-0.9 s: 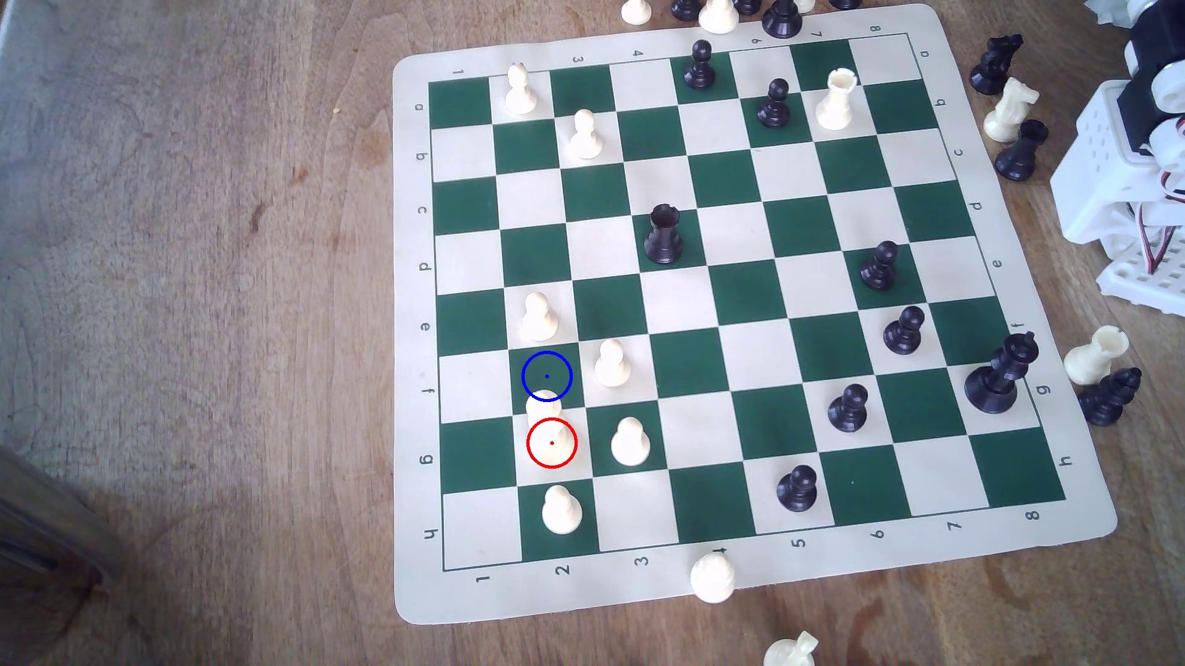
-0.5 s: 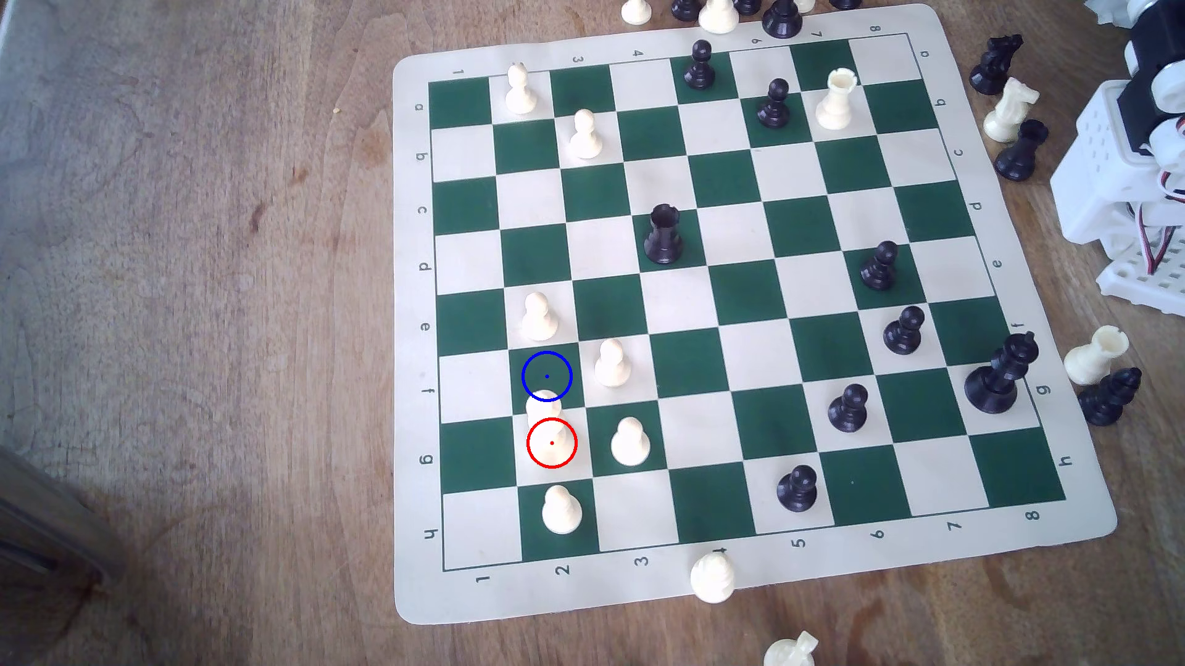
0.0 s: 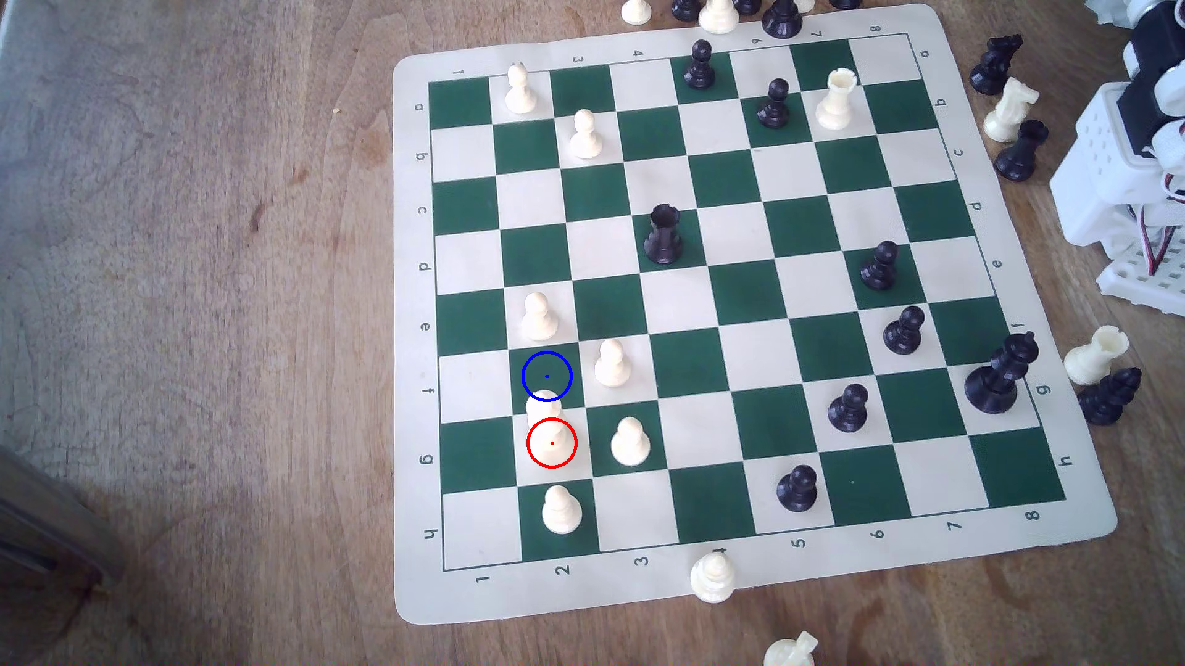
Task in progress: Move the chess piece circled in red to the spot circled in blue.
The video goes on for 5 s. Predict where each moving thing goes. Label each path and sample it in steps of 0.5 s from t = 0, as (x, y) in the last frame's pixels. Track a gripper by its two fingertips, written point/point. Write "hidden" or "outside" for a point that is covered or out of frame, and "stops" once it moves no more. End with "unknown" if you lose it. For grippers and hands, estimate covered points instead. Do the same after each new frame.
gripper: outside (894, 93)/(895, 93) (709, 259)/(716, 272) (600, 323)/(610, 343) (541, 379)/(553, 409) (544, 409)/(556, 443) (525, 390)/(533, 420) (548, 395)/(557, 424) (525, 402)/(534, 434) (523, 408)/(532, 440) (529, 408)/(534, 424)

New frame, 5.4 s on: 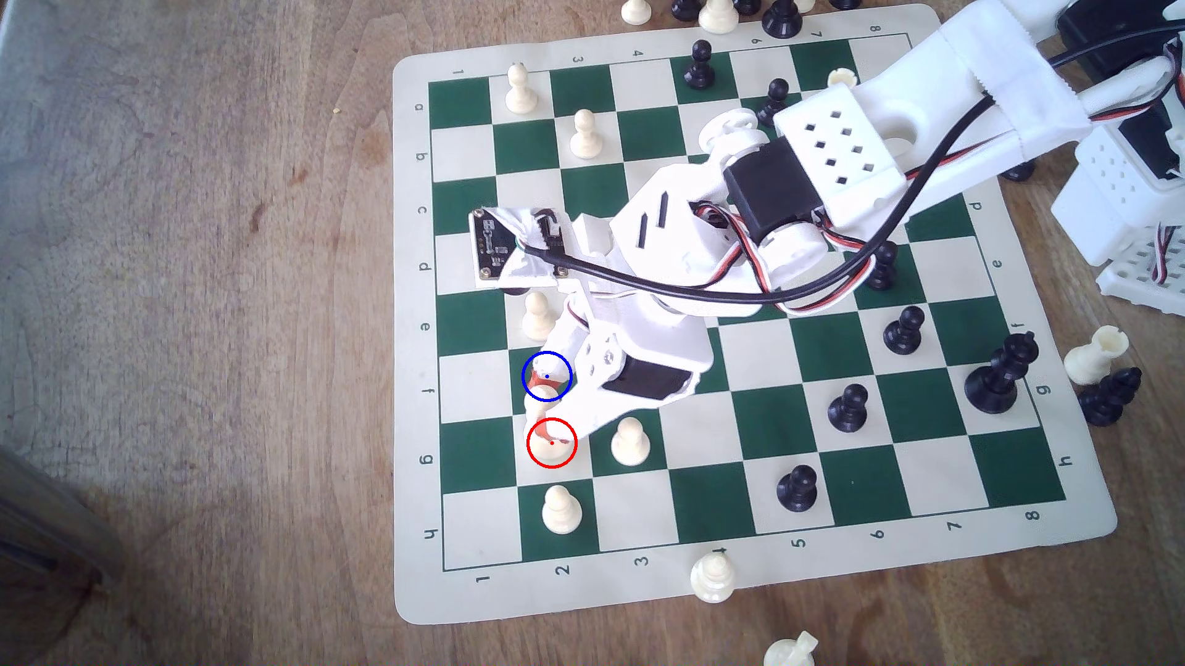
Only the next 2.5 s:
white chess king: (548, 429) (545, 399) (541, 369) (540, 357) (542, 365) (541, 366)
gripper: (529, 408)/(534, 424) (525, 337)/(529, 354) (515, 292)/(518, 308) (531, 346)/(535, 361) (526, 350)/(529, 366) (542, 347)/(549, 383)

